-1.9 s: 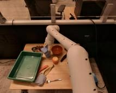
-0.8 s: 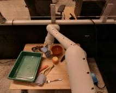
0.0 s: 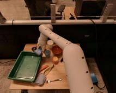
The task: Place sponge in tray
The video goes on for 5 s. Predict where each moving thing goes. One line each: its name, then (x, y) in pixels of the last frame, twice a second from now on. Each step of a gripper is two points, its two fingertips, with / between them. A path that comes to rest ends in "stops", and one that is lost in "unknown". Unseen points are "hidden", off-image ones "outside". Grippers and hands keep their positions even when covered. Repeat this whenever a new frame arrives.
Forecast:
blue sponge: (38, 51) (35, 54) (33, 56) (31, 58) (30, 60) (29, 60) (29, 60) (29, 61) (28, 61) (31, 64) (30, 65)
robot's right gripper: (39, 50)/(38, 50) (35, 53)/(34, 53) (33, 56)/(32, 56) (30, 58)/(30, 58) (29, 60)/(28, 60) (29, 60)/(28, 60) (29, 60)/(28, 60) (30, 61)/(26, 60) (33, 61)/(22, 61) (34, 61)/(20, 61) (34, 61)/(20, 61)

